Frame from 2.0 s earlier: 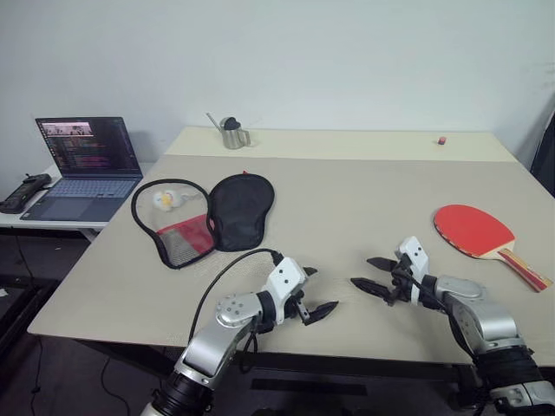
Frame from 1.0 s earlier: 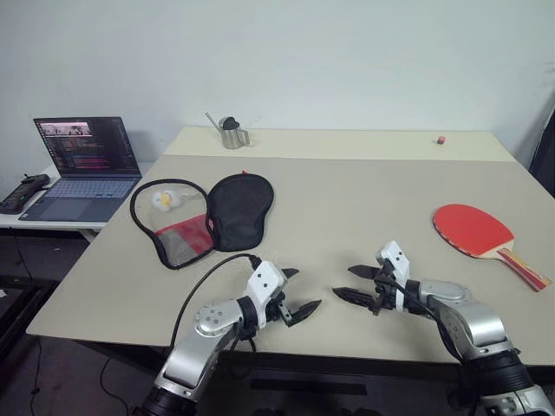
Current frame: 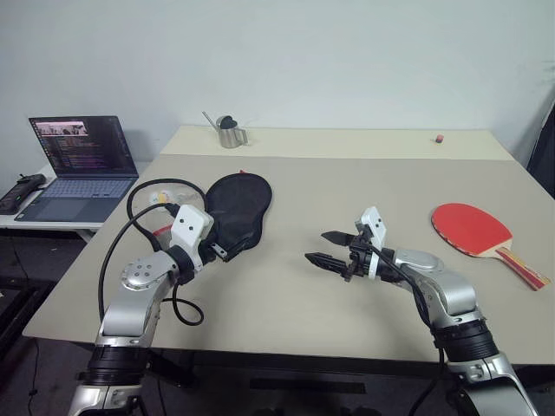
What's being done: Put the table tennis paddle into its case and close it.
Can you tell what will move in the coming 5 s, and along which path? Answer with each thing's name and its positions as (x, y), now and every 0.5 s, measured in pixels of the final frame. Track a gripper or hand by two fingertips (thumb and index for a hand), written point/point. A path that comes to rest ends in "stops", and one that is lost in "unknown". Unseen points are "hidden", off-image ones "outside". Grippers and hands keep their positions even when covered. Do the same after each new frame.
black and red paddle case: (200, 218) (194, 218) (193, 218) (195, 218) (200, 217) (215, 214) (272, 208) (316, 207) (307, 208) stops
red table tennis paddle: (482, 239) (476, 236) (476, 236) (476, 236) (476, 236) (480, 238) (497, 245) (492, 241) (479, 237) stops
white plush duck keychain: (165, 200) (158, 202) (156, 202) (159, 201) (160, 200) (176, 195) (237, 186) (279, 184) (270, 184) stops
left gripper: (226, 211)/(254, 232) (240, 217)/(269, 234) (238, 216)/(266, 228) (245, 217)/(274, 230) (251, 220)/(267, 228) (258, 225)/(265, 228) (306, 231)/(311, 235) (344, 230)/(351, 235) (332, 215)/(353, 230) (268, 205)/(289, 220) (238, 204)/(256, 219)
right gripper: (321, 235)/(304, 255) (320, 228)/(308, 257) (324, 227)/(313, 257) (327, 226)/(316, 257) (335, 224)/(323, 253) (345, 220)/(334, 248) (376, 218)/(361, 245) (397, 228)/(380, 254) (391, 221)/(373, 245) (369, 224)/(347, 237) (344, 227)/(325, 237)

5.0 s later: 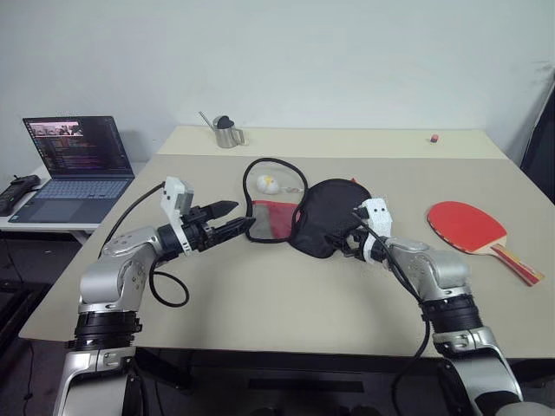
black and red paddle case: (305, 209) (301, 208) (295, 205) (309, 214) (324, 219) (332, 220) stops
red table tennis paddle: (476, 236) (471, 233) stops
white plush duck keychain: (268, 185) (263, 185) (258, 185) (267, 190) (279, 191) (286, 192) stops
left gripper: (238, 204)/(256, 219) (242, 203)/(260, 218) (248, 204)/(266, 221) (265, 212)/(282, 234) (273, 217)/(288, 240) (279, 216)/(293, 240) (282, 215)/(296, 240) (285, 214)/(299, 239) (294, 214)/(307, 239) (304, 213)/(316, 239) (311, 211)/(323, 239)
right gripper: (344, 227)/(325, 237) (330, 229)/(313, 238) (316, 230)/(310, 234) (350, 238)/(345, 241) (366, 245)/(362, 248) (375, 247)/(371, 250) (395, 237)/(383, 242) (429, 222)/(402, 228) (459, 231)/(430, 238) (473, 247)/(446, 254) (486, 250)/(460, 257)

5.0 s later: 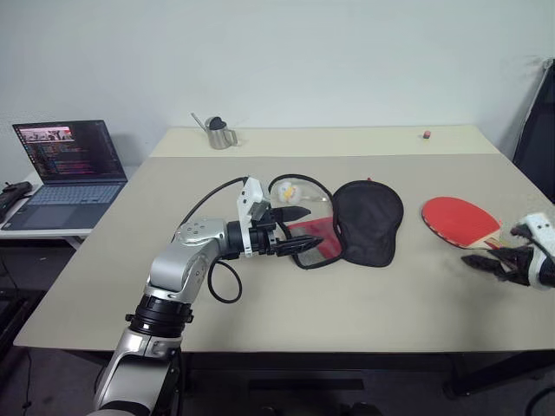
black and red paddle case: (335, 221) (335, 221) (335, 221) (328, 221) (322, 222) (317, 222) (313, 222) (309, 222) (314, 222) (309, 222) (308, 222)
red table tennis paddle: (471, 231) (471, 231) (470, 231) (453, 230) (436, 230) (422, 230) (411, 211) (400, 193) (351, 195) (342, 205) (341, 209)
white plush duck keychain: (290, 192) (290, 192) (290, 192) (288, 193) (287, 194) (285, 194) (282, 194) (279, 194) (284, 193) (279, 194) (277, 194)
left gripper: (311, 211)/(323, 239) (312, 211)/(324, 239) (313, 211)/(325, 239) (312, 211)/(324, 239) (310, 210)/(323, 238) (309, 210)/(322, 237) (295, 211)/(309, 238) (282, 213)/(296, 238) (261, 220)/(276, 244) stops
right gripper: (486, 250)/(460, 257) (528, 250)/(494, 254) (523, 262)/(489, 267) (495, 256)/(465, 261) (467, 250)/(441, 255) (442, 247)/(421, 252) (430, 230)/(411, 235) (418, 214)/(402, 218) (365, 215)/(353, 218) (354, 224)/(341, 227) (353, 226)/(339, 229)

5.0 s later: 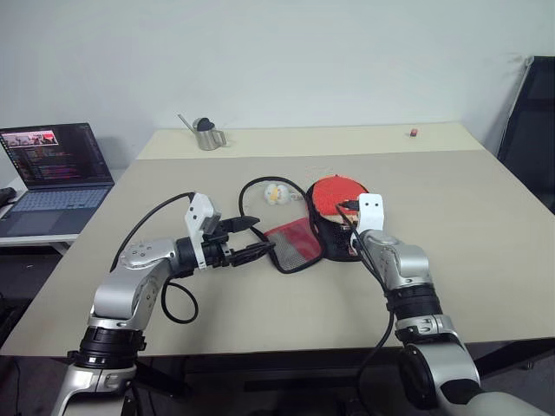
black and red paddle case: (308, 222) (308, 222) (310, 222) (315, 221) (318, 220) (342, 213) (349, 215) (351, 217) (346, 217) (339, 216) (330, 216)
red table tennis paddle: (341, 209) (341, 211) (344, 211) (349, 211) (352, 211) (353, 211) (350, 211) (351, 211) (347, 211) (339, 210) (331, 210)
left gripper: (260, 220)/(276, 244) (258, 217)/(275, 240) (223, 210)/(245, 226) (236, 214)/(255, 230) (256, 216)/(272, 231) (311, 185)/(331, 204) (319, 176)/(338, 196) (283, 184)/(300, 206) (279, 182)/(296, 205) (280, 182)/(297, 205) (276, 185)/(293, 209)
right gripper: (353, 226)/(339, 229) (342, 217)/(319, 231) (350, 209)/(332, 233) (358, 209)/(341, 235) (364, 206)/(348, 232) (409, 188)/(386, 212) (416, 188)/(390, 206) (404, 208)/(379, 219) (390, 216)/(367, 223) (376, 218)/(354, 224) (360, 220)/(344, 224)

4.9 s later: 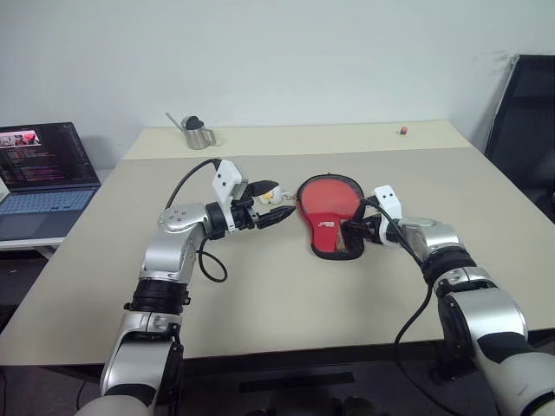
black and red paddle case: (331, 216) (327, 215) (319, 236) (311, 257) (312, 279) (314, 284) stops
red table tennis paddle: (332, 210) (326, 210) (318, 229) (310, 249) (311, 268) (313, 273) stops
white plush duck keychain: (271, 194) (267, 196) (272, 199) (277, 203) (282, 215) stops
left gripper: (278, 184)/(296, 207) (267, 191)/(284, 214) (262, 232)/(274, 261) (258, 274)/(264, 307) (259, 286)/(263, 320) (261, 284)/(266, 319) (259, 272)/(267, 304) (255, 254)/(268, 282) (238, 226)/(258, 245) (251, 201)/(274, 217) (269, 208)/(289, 223)
right gripper: (362, 219)/(344, 224) (349, 224)/(342, 226) (338, 245)/(331, 248) (328, 267)/(321, 270) (328, 290)/(322, 293) (330, 295)/(324, 300) (337, 279)/(324, 291) (345, 255)/(324, 275) (324, 250)/(303, 271) (318, 250)/(297, 271) (313, 252)/(292, 273)

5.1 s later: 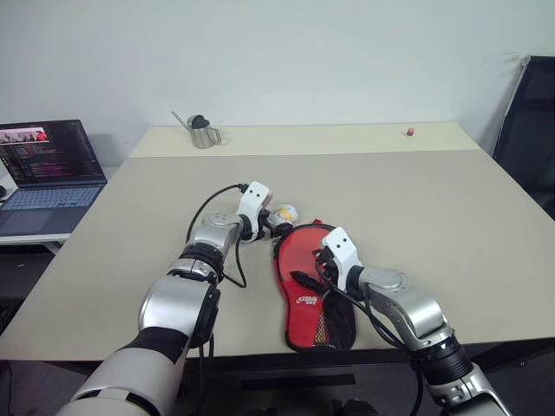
white plush duck keychain: (284, 217) (285, 216) (284, 216) (284, 219) (272, 209) (279, 214) (300, 211) hidden hidden hidden hidden
white disc with dark holes: hidden hidden hidden hidden hidden hidden hidden (18, 170) (53, 181) hidden hidden
left gripper: (272, 211)/(292, 226) (275, 213)/(290, 225) (276, 214)/(288, 224) (276, 216)/(284, 226) (265, 207)/(273, 217) (273, 213)/(282, 223) (293, 209)/(300, 217) (305, 213)/(310, 220) (328, 223)/(330, 229) (320, 219)/(323, 226) (311, 216)/(316, 223)
right gripper: (312, 252)/(290, 273) (315, 254)/(293, 274) (318, 256)/(295, 276) (317, 260)/(296, 279) (316, 263)/(293, 283) (315, 263)/(292, 283) (319, 270)/(297, 289) (321, 284)/(299, 302) (322, 292)/(300, 309) (320, 291)/(298, 309) (317, 290)/(296, 309)
human hand: outside outside outside outside outside outside outside (20, 151)/(15, 147) (59, 166)/(54, 161) outside outside

